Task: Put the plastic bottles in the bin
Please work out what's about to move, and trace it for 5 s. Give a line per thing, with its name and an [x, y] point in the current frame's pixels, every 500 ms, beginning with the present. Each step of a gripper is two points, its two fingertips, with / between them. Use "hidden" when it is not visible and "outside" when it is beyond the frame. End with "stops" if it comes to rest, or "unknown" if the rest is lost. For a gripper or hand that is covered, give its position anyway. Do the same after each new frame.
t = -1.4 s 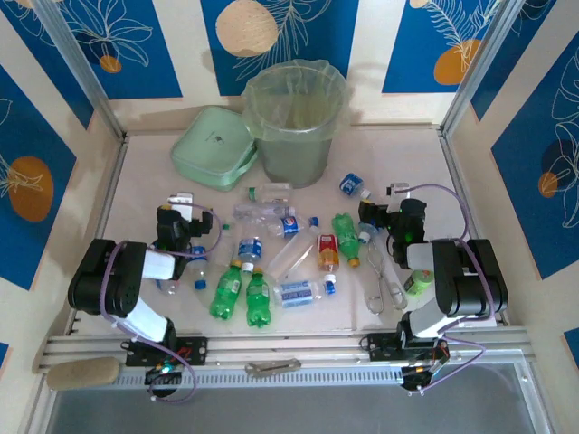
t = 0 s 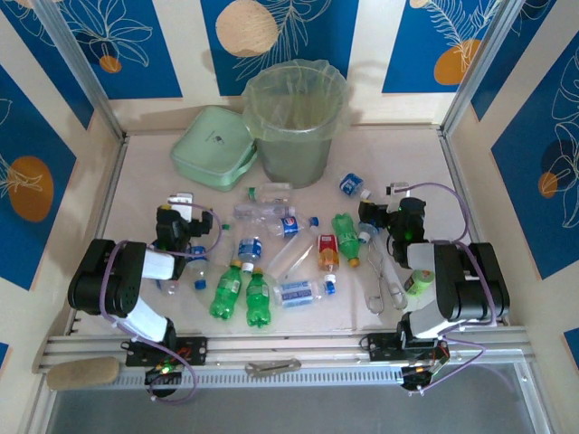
blue-label bottle with white cap: [370, 220] [370, 220] [370, 220] [370, 219] [371, 219] [369, 198] [365, 149] [341, 102] [310, 65] hidden hidden
robot's left gripper: [173, 207]/[204, 208] [175, 206]/[206, 209] [163, 193]/[196, 193] [177, 189]/[202, 179] [205, 208]/[228, 197] [207, 209]/[229, 197] [195, 210]/[217, 196] [183, 221]/[207, 207] [179, 227]/[204, 216] stops
robot's right gripper: [367, 202]/[396, 201] [385, 169]/[415, 181] [372, 213]/[397, 229] [365, 212]/[387, 227] [366, 211]/[383, 224] [370, 207]/[383, 218] [369, 154]/[384, 163] [326, 85]/[341, 90] [298, 70]/[312, 74] [284, 88]/[307, 93] [282, 79]/[311, 84]

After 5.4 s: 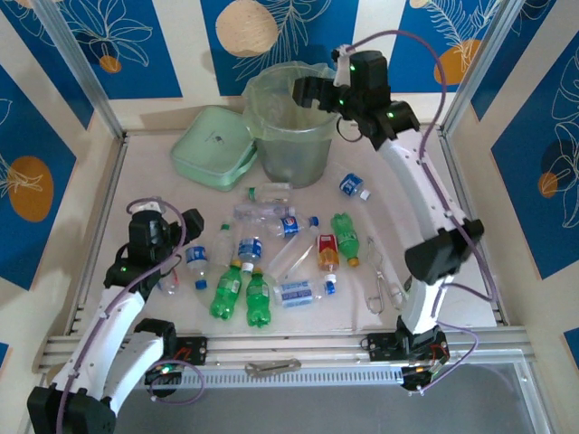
clear bottle with blue cap: [166, 273] [166, 273] [166, 273] [166, 273] [167, 272] [167, 271] [192, 205] [224, 122] [257, 96] [290, 85] hidden
robot's left gripper: [165, 229]/[194, 215] [146, 248]/[178, 231] [148, 275]/[174, 256] [156, 279]/[179, 261] [161, 277]/[179, 263] [165, 274]/[176, 265] [160, 228]/[172, 220] [212, 138]/[225, 135] [277, 70]/[290, 70] [287, 96]/[299, 96] [281, 97]/[307, 97]
robot's right gripper: [298, 88]/[331, 90] [317, 170]/[347, 173] [334, 186]/[363, 196] [334, 183]/[362, 195] [335, 182]/[362, 195] [335, 182]/[363, 194] [335, 185]/[363, 198] [336, 188]/[363, 200] [342, 194]/[369, 207] [348, 195]/[375, 208] [346, 199]/[373, 212]

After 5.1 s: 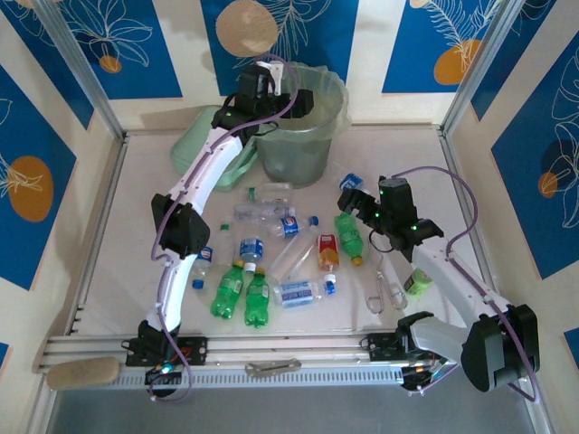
blue-label bottle with white cap: [348, 182] [348, 182] [348, 182] [348, 182] [348, 182] [346, 183] [346, 184] [352, 183] [362, 145] [351, 101] [318, 72]
robot's left gripper: [281, 97]/[309, 97] [273, 107]/[302, 109] [222, 160]/[253, 160] [202, 211]/[231, 203] [202, 210]/[230, 201] [205, 209]/[233, 201] [205, 210]/[233, 202] [204, 210]/[232, 201] [187, 217]/[211, 203] [193, 229]/[215, 215] [198, 229]/[220, 217]
robot's right gripper: [346, 199]/[373, 212] [343, 193]/[372, 200] [341, 178]/[371, 176] [337, 175]/[364, 168] [333, 183]/[359, 175] [333, 189]/[356, 182] [335, 189]/[354, 183] [343, 184]/[359, 182] [371, 143]/[388, 147] [336, 101]/[353, 102] [295, 67]/[311, 67]

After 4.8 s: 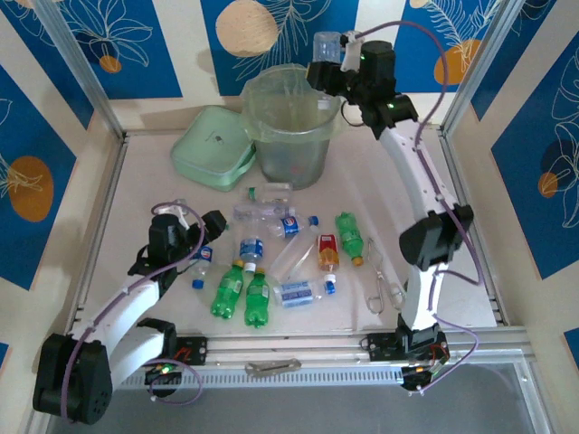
blue-label bottle with white cap: [326, 68] [307, 79] hidden hidden hidden hidden hidden hidden hidden hidden hidden
blue-label bottle with blue cap: [201, 259] [201, 259] [201, 259] [201, 259] [201, 259] [201, 259] [201, 259] [199, 260] [196, 260] [196, 233] [221, 169]
robot's left gripper: [198, 228]/[220, 215] [196, 231]/[219, 220] [199, 234]/[221, 223] [199, 235]/[221, 223] [183, 238]/[210, 225] [177, 252]/[205, 240] [184, 260]/[208, 250] [187, 262]/[209, 253] [189, 262]/[203, 256] [188, 239]/[201, 233] [220, 166]/[233, 162]
robot's right gripper: [311, 69]/[328, 70] [287, 83]/[302, 84] [279, 86]/[307, 87] [273, 92]/[302, 91] [290, 147]/[320, 140] [322, 186]/[352, 186] [326, 176]/[356, 180] [323, 178]/[352, 183] [322, 178]/[350, 183] [323, 177]/[351, 182] [329, 183]/[356, 190]

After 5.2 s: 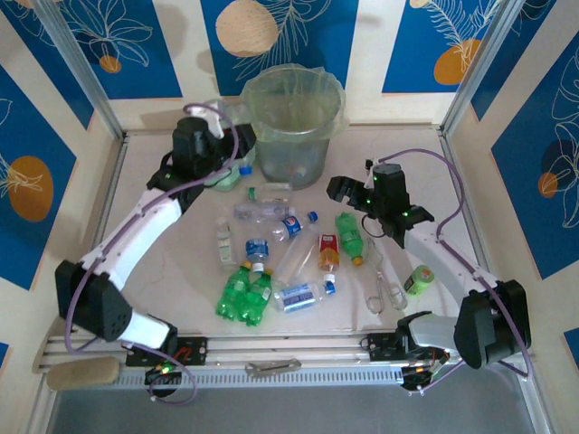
blue-label bottle with blue cap: [238, 137] [260, 120] [282, 103] [296, 92] hidden hidden hidden hidden hidden hidden hidden
robot's left gripper: [239, 131]/[252, 129] [280, 53]/[292, 52] [295, 77]/[308, 78] [291, 88]/[311, 92] [290, 98]/[314, 104] [263, 111]/[294, 118] [230, 203]/[258, 201] [235, 215]/[261, 208] [240, 210]/[266, 203] stops
robot's right gripper: [334, 185]/[361, 193] [341, 188]/[368, 197] [345, 188]/[371, 198] [346, 188]/[372, 198] [346, 189]/[371, 199] [342, 193]/[367, 204] [342, 198]/[368, 209] [344, 221]/[371, 228] [337, 226]/[361, 227] [339, 231]/[362, 230] [341, 231]/[360, 230]

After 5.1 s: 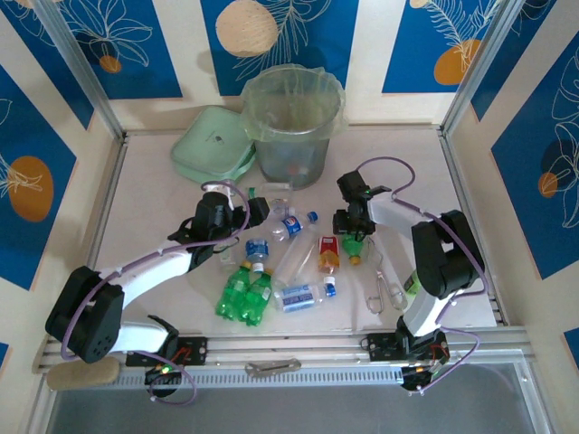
green bottle with yellow cap: [351, 236] [357, 188] [333, 117] [300, 78] [290, 97] [281, 158] stops
robot's left gripper: [239, 210]/[264, 203] [228, 213]/[255, 206] [217, 222]/[245, 216] [208, 221]/[238, 217] [202, 224]/[232, 219] [202, 225]/[232, 220] [203, 228]/[233, 221] [208, 229]/[236, 219] [205, 236]/[235, 229] [209, 249]/[237, 244] [216, 248]/[233, 244]
robot's right gripper: [342, 230]/[359, 229] [348, 177]/[365, 180] [333, 96]/[347, 98] [293, 65]/[307, 66] [279, 79]/[298, 79] [276, 74]/[300, 74] [294, 105]/[319, 102] [316, 177]/[343, 180] [321, 188]/[348, 195] stops

